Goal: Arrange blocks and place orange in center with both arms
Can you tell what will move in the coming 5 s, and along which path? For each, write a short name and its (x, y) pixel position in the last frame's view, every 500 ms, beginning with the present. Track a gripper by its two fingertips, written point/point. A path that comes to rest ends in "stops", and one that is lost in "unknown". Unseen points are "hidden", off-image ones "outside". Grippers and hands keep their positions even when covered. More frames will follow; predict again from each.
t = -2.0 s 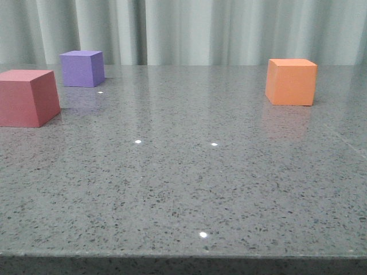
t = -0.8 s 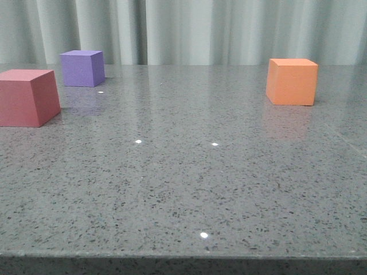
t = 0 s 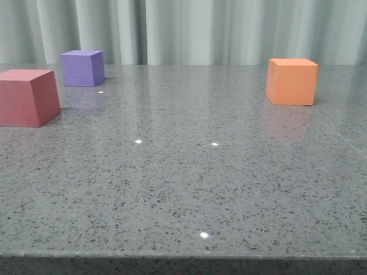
orange block: (291, 81) (291, 81) (291, 81) (291, 81) (294, 81) (249, 53) (186, 49) (169, 68) (170, 73) (172, 78) (172, 79)
robot's right gripper: outside outside (294, 22)/(339, 29) (277, 45)/(317, 49) (278, 70)/(307, 73) (232, 31)/(261, 35) (158, 35)/(187, 42) (158, 56)/(187, 63) (160, 62)/(190, 68) (159, 42)/(196, 50) outside

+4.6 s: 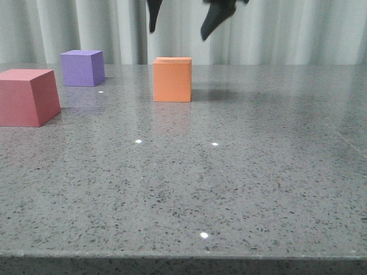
robot's right gripper: (163, 23)/(202, 31) outside outside outside outside outside stops

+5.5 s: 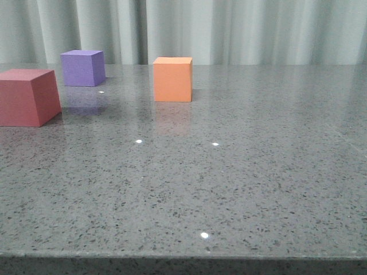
orange block: (172, 79) (172, 79) (172, 79) (172, 79) (172, 79) (164, 63) (122, 2) (46, 11) (53, 52) (55, 66) (56, 74)
robot's left gripper: outside outside (142, 8)/(184, 2) (148, 39)/(188, 35) (152, 65)/(190, 62) (158, 67)/(183, 65) outside (24, 3)/(52, 1) (39, 46)/(65, 44) (46, 66)/(70, 63) (39, 67)/(76, 65)

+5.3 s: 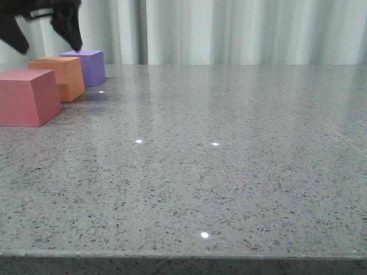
robot's left gripper: (30, 42)/(69, 39) outside outside outside outside outside outside outside outside stops

